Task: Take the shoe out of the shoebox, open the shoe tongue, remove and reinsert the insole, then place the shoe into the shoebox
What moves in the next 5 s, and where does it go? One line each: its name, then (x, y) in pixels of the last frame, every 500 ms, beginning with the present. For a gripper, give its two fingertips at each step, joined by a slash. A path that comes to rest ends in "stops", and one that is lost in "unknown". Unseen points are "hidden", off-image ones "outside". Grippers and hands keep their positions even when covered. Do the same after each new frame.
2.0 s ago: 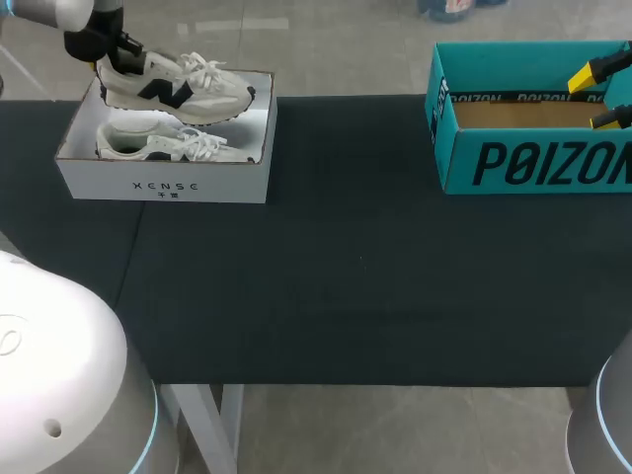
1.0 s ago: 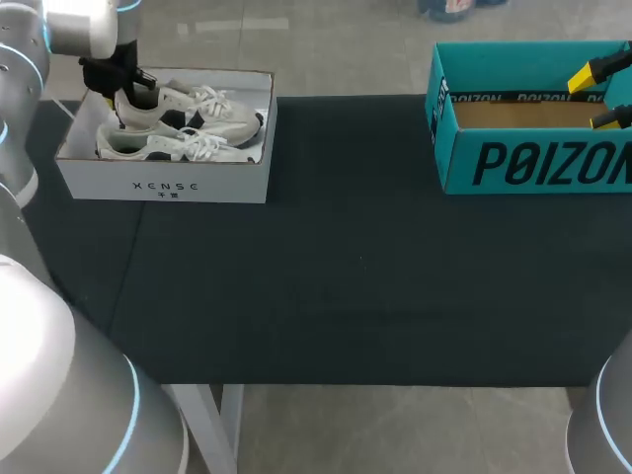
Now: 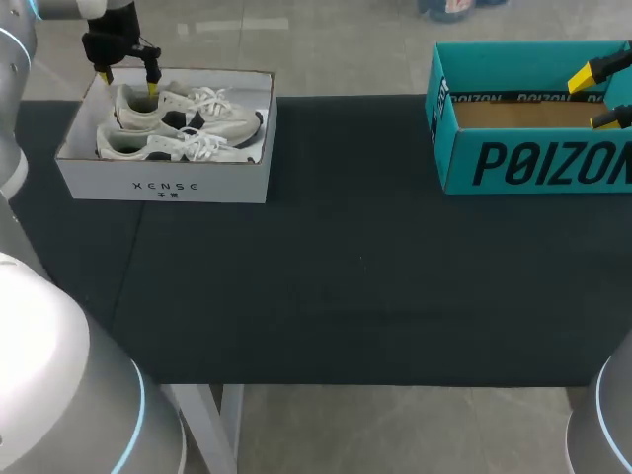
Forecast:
white sneaker with black logo: (174, 153) (174, 153) (174, 153) (174, 153) (174, 153) (174, 153) (175, 153) (180, 148) (181, 125) (186, 117) (193, 113)
robot's left gripper: (151, 91)/(112, 83) (138, 109)/(96, 104) (123, 141)/(80, 137) (127, 142)/(84, 139) (125, 149)/(82, 146) (127, 151)/(86, 147) (125, 155)/(98, 153) (116, 150)/(108, 149) (110, 130)/(105, 130) (119, 105)/(112, 105) (126, 103)/(119, 102)

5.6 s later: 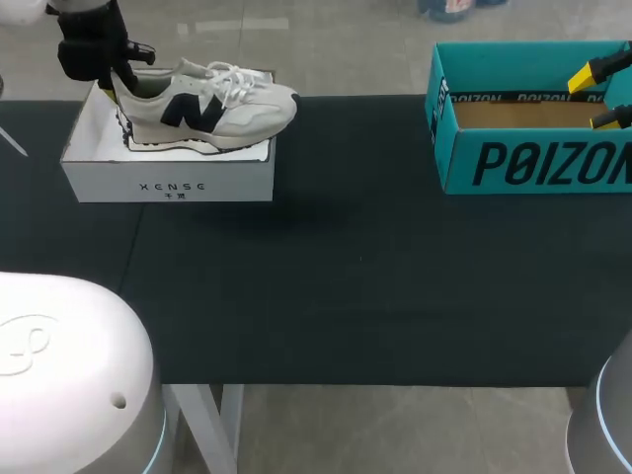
white sneaker with black logo: (201, 109) (266, 135) (327, 176) (346, 212) (354, 246) (359, 267) stops
black insole with white logo: hidden (281, 149) (328, 184) (347, 219) (355, 252) (360, 272) stops
robot's left gripper: (128, 102)/(121, 101) (178, 116)/(170, 115) (239, 171)/(232, 171) (267, 219)/(260, 218) (270, 258)/(264, 257) (296, 239)/(266, 239) (302, 199)/(251, 209) (297, 186)/(248, 202) (285, 161)/(248, 195) (271, 183)/(251, 226) (249, 209)/(247, 251)

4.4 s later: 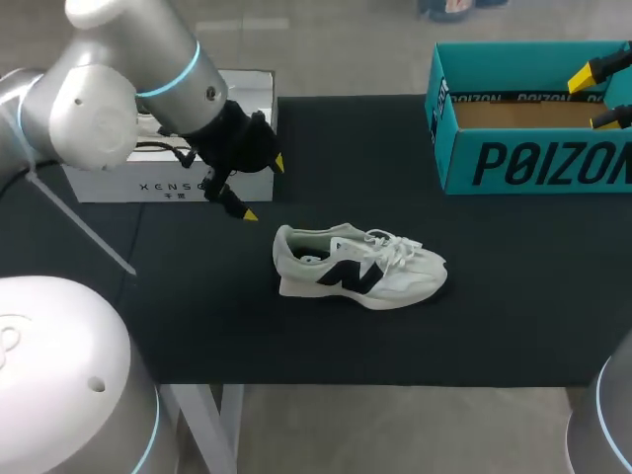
robot's left gripper: (277, 174)/(253, 217) (251, 205)/(245, 248) (257, 227)/(260, 263) (272, 232)/(267, 265) (287, 242)/(284, 277) (297, 250)/(296, 286) (302, 255)/(303, 286) stops
robot's right gripper: (568, 91)/(589, 123) (568, 91)/(589, 123) (568, 91)/(589, 123) (568, 91)/(589, 123) (568, 91)/(589, 123) (568, 91)/(589, 123) (568, 91)/(589, 123) (556, 80)/(580, 110) (474, 109)/(523, 130) (451, 118)/(507, 129) (390, 190)/(449, 193)

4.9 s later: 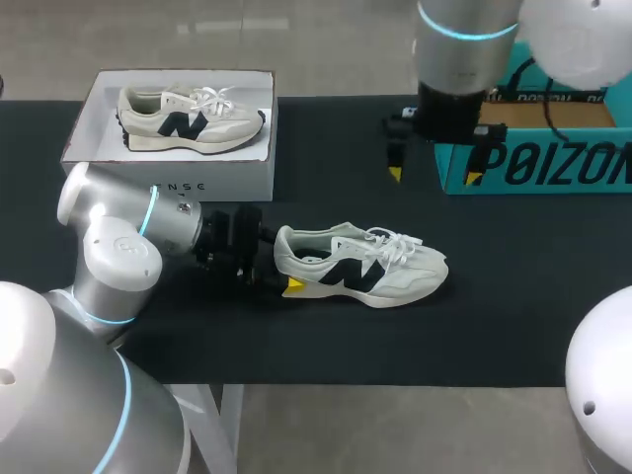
robot's right gripper: (401, 177)/(460, 182) (350, 226)/(406, 222) (317, 253)/(369, 241) (317, 245)/(365, 235) (343, 250)/(380, 240) (366, 237)/(376, 235) (398, 229)/(399, 229) (431, 243)/(432, 243) (413, 231)/(433, 229) (370, 199)/(420, 178) (369, 207)/(405, 175)

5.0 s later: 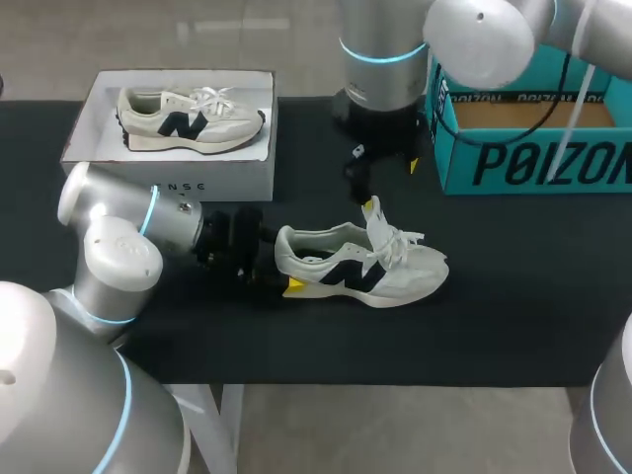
robot's right gripper: (369, 207)/(405, 175) (347, 243)/(357, 212) (345, 238)/(345, 238) (344, 238)/(344, 238) (339, 236)/(339, 236) (338, 253)/(338, 253) (350, 256)/(350, 256) (344, 270)/(346, 253) (342, 279)/(343, 262) (343, 265)/(343, 264) (343, 264)/(343, 264)

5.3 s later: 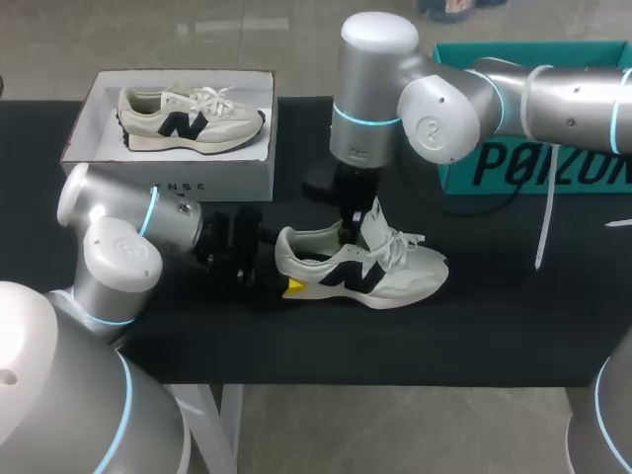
black insole with white logo: (361, 272) (361, 272) (361, 272) (361, 272) (361, 273) (360, 276) (359, 276) (359, 273) (360, 266) (355, 252) (352, 244)
robot's right gripper: (346, 253)/(346, 253) (357, 251)/(357, 251) (342, 261)/(342, 261) (344, 275)/(348, 259) (342, 284)/(348, 265) (343, 274)/(346, 269) (341, 274)/(341, 273) (338, 268)/(338, 268) (343, 251)/(343, 251) (358, 231)/(359, 231) (332, 215)/(332, 215)

